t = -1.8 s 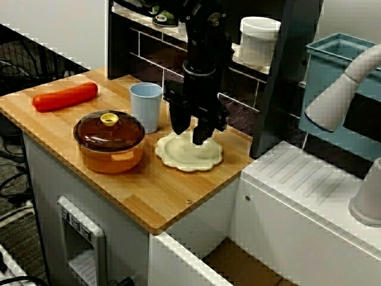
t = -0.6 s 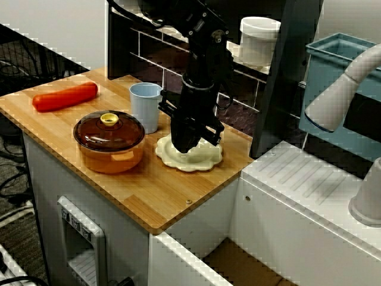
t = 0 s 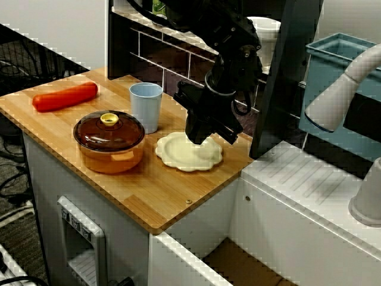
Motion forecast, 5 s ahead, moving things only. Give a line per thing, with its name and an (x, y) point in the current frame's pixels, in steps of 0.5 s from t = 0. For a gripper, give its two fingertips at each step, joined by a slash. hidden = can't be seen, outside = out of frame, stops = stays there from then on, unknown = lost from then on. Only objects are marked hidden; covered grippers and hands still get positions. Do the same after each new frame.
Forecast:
light blue cup: (146, 108) (146, 108) (146, 108) (146, 108) (146, 108) (139, 103) (130, 99) (121, 99) (112, 99) (107, 100) (107, 100)
black robot gripper: (192, 137)/(196, 143) (189, 136)/(193, 142) (179, 130)/(184, 138) (173, 122)/(178, 129) (167, 110)/(172, 117) (157, 96)/(162, 102) (146, 92)/(152, 99) (144, 90)/(153, 97) (141, 87)/(155, 95) (124, 84)/(146, 95) (105, 76)/(132, 85)

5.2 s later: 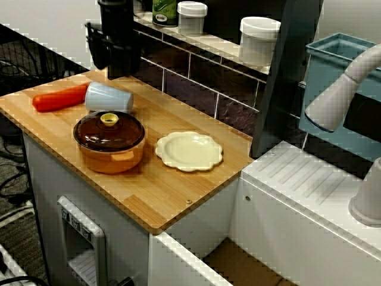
black robot gripper: (101, 69)/(128, 75) (83, 60)/(110, 61) (76, 64)/(101, 64) (74, 77)/(97, 75) (76, 89)/(99, 85) (76, 85)/(99, 76) (74, 85)/(97, 76) (70, 91)/(92, 78) (71, 96)/(93, 82) (75, 99)/(96, 84) (78, 98)/(98, 82)

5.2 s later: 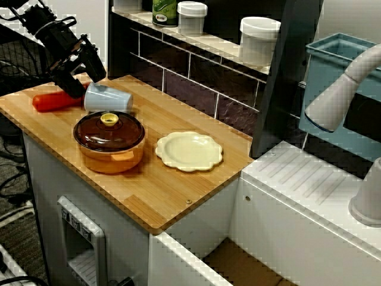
light blue cup: (108, 99) (107, 101) (110, 102) (119, 101) (128, 99) (155, 105) (161, 111) (159, 113) (156, 113) (153, 113) (152, 113)
black robot gripper: (79, 97)/(99, 80) (86, 102)/(111, 89) (93, 102)/(120, 94) (107, 99)/(130, 97) (122, 96)/(140, 101) (154, 105)/(165, 111) (163, 112)/(172, 120) (160, 114)/(171, 122) (154, 111)/(172, 120) (148, 104)/(172, 113) (140, 83)/(165, 91)

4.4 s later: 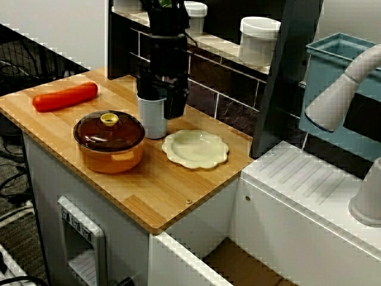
black robot gripper: (149, 108)/(173, 118) (142, 88)/(166, 95) (134, 67)/(159, 72) (109, 52)/(136, 55) (88, 56)/(114, 60) (72, 53)/(96, 56) (60, 60)/(83, 64) (55, 73)/(77, 78) (54, 77)/(74, 85) (52, 81)/(70, 91) (54, 86)/(72, 97)

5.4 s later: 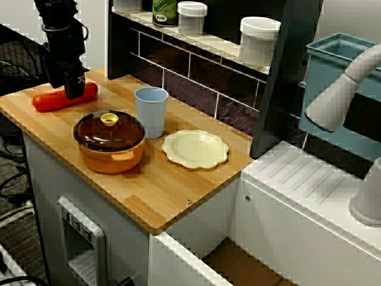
red toy sausage: (65, 97) (66, 99) (67, 100) (67, 100) (67, 100) (67, 100) (68, 100) (73, 94) (82, 87) (94, 76) (108, 68)
black robot gripper: (57, 88)/(75, 99) (61, 90)/(80, 101) (58, 89)/(76, 98) (58, 89)/(77, 98) (61, 91)/(80, 100) (62, 93)/(81, 103) (65, 95)/(80, 104) (69, 89)/(84, 97) (79, 81)/(94, 89) (91, 70)/(105, 77) (108, 62)/(121, 71)

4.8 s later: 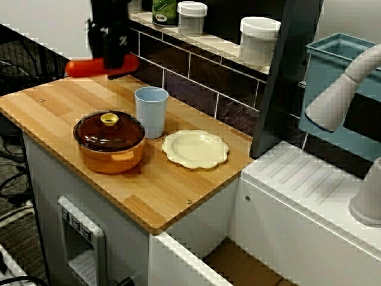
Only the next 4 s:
red toy sausage: (102, 66) (118, 70) (133, 74) (146, 85) (160, 97) (173, 108) (180, 117) (184, 125) (183, 132)
black robot gripper: (101, 60)/(114, 69) (118, 65)/(130, 73) (133, 69)/(144, 78) (146, 80)/(158, 89) (159, 91)/(173, 101) (172, 103)/(187, 112) (178, 111)/(195, 121) (181, 119)/(200, 129) (180, 125)/(199, 135)

